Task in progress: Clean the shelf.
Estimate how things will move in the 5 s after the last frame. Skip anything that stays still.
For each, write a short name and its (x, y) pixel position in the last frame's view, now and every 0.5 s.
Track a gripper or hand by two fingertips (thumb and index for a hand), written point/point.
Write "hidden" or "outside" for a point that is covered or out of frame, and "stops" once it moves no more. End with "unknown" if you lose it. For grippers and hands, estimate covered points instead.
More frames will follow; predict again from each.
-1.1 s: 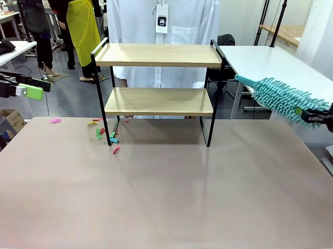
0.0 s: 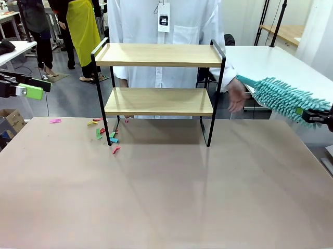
teal microfiber duster: (287, 100) (287, 99) (287, 99) (287, 98) (286, 97) (290, 96) (292, 98) (293, 91) (239, 97) hidden hidden
hand on the left: (132, 112)/(132, 117) (132, 111)/(132, 117) (132, 111)/(132, 117) (133, 111)/(132, 117) (133, 111)/(133, 116) (137, 109)/(135, 115) (139, 107)/(138, 114) (138, 107)/(137, 114) (134, 110)/(133, 116) stops
hand on the right: (248, 96)/(240, 109) (252, 90)/(245, 101) (256, 83)/(249, 92) (257, 79)/(251, 88) (257, 78)/(251, 87) (260, 77)/(254, 87) (262, 79)/(256, 89) (263, 76)/(258, 86) (227, 86)/(223, 92) outside outside
robot's right gripper: (302, 110)/(298, 110) (302, 110)/(298, 110) (312, 111)/(294, 111) (324, 95)/(305, 95) outside outside outside stops

